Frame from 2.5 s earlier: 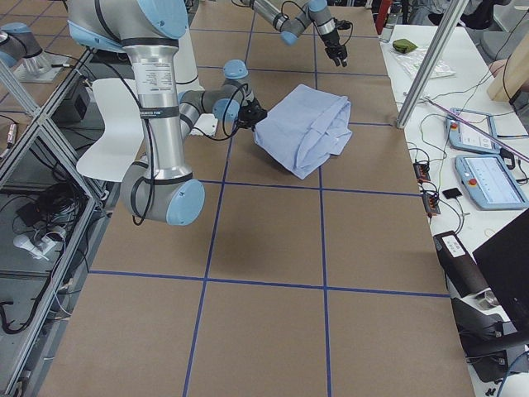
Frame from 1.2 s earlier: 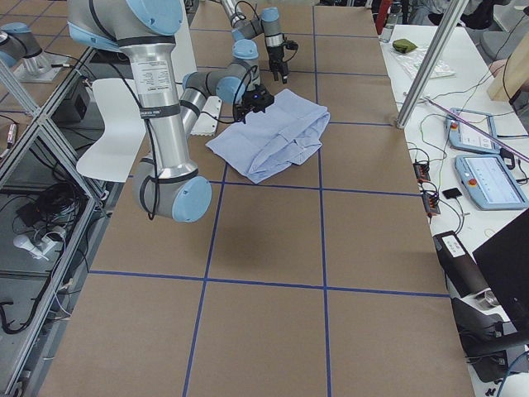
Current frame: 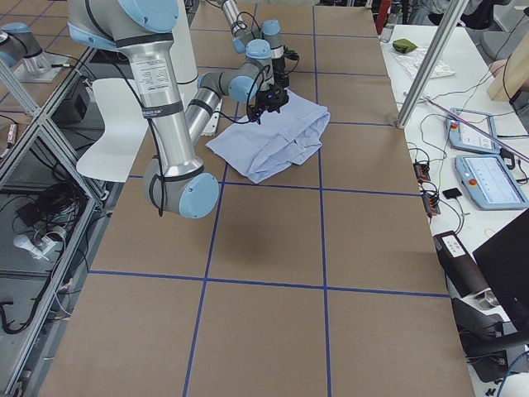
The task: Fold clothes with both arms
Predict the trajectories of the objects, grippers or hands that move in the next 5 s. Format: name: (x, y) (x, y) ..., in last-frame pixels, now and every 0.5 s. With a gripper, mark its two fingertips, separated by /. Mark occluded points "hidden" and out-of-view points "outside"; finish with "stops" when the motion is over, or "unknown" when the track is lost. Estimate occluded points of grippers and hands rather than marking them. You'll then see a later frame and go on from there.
light blue shirt: (272, 136) (282, 130) (291, 123) (300, 117) stops
robot's left gripper: (280, 92)/(285, 95) (284, 93)/(285, 93) (302, 85)/(302, 85) (341, 85)/(341, 85) (347, 81)/(351, 83) (327, 66)/(330, 67) (319, 61)/(322, 63) stops
robot's right gripper: (277, 113)/(260, 124) (277, 112)/(259, 123) (277, 112)/(259, 122) (278, 110)/(260, 121) (280, 104)/(264, 115) (263, 107)/(255, 121) (259, 118)/(260, 130) (261, 121)/(265, 132) (262, 126)/(268, 136) (265, 137)/(272, 146) (265, 139)/(272, 148)

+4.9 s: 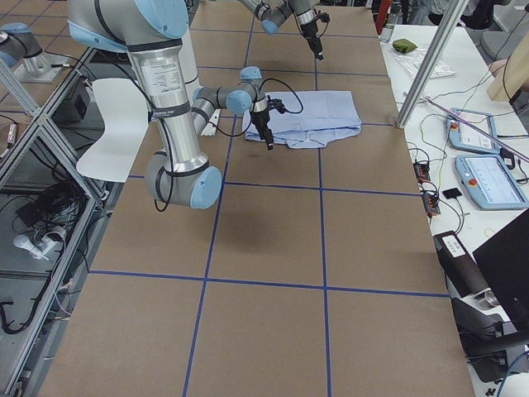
robot's right gripper: (264, 140)/(271, 149) (274, 127)/(281, 136) (277, 126)/(284, 135) (279, 132)/(286, 140) (287, 142)/(295, 150) (285, 133)/(289, 144) (273, 120)/(263, 133) (266, 124)/(251, 134) (261, 126)/(246, 136) (258, 129)/(244, 137) (251, 131)/(248, 133)

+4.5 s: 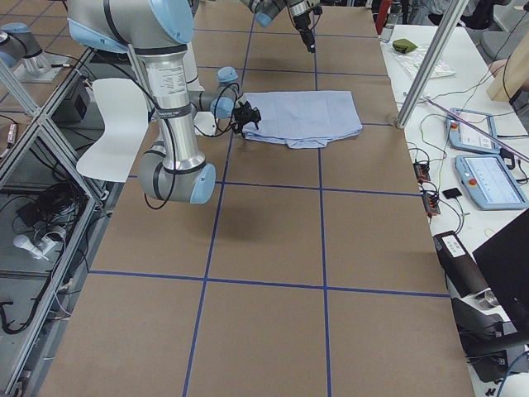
robot's left gripper: (311, 52)/(314, 54) (311, 53)/(314, 54) (310, 53)/(314, 54) (288, 66)/(293, 65) (255, 83)/(261, 84) (246, 91)/(252, 92) (242, 94)/(247, 96) (242, 95)/(246, 97) (245, 95)/(245, 95) (250, 81)/(250, 81) (276, 66)/(276, 66)
robot's right gripper: (258, 129)/(244, 137) (251, 131)/(248, 133) (245, 129)/(245, 129) (242, 127)/(241, 127) (241, 127)/(241, 127) (241, 127)/(241, 127) (241, 126)/(241, 127) (241, 126)/(241, 126) (241, 125)/(241, 125) (245, 116)/(245, 116) (272, 105)/(272, 105)

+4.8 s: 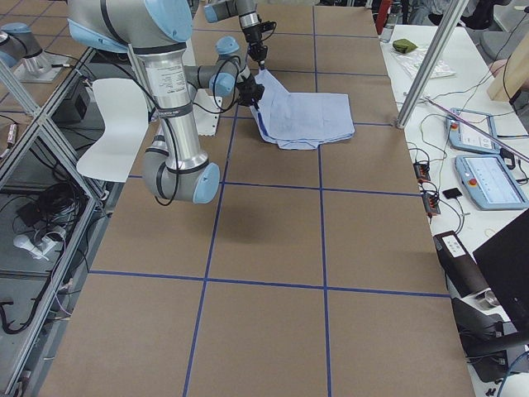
light blue shirt: (300, 116) (308, 117) (315, 118) (320, 119) (324, 119) stops
robot's left gripper: (265, 70)/(265, 70) (291, 64)/(291, 64) (311, 66)/(311, 66) (328, 75)/(328, 75) (339, 83)/(339, 83) (348, 86)/(354, 86) (353, 78)/(360, 79) (344, 59)/(347, 61) (333, 27)/(332, 32) outside/(313, 6) outside
robot's right gripper: (260, 108)/(259, 109) (289, 104)/(289, 104) (315, 110)/(315, 110) (332, 116)/(332, 116) (339, 120)/(339, 120) (357, 121)/(352, 125) (371, 119)/(358, 131) (364, 136)/(355, 150) (351, 167)/(350, 185) (328, 204)/(330, 227) (310, 215)/(312, 240)

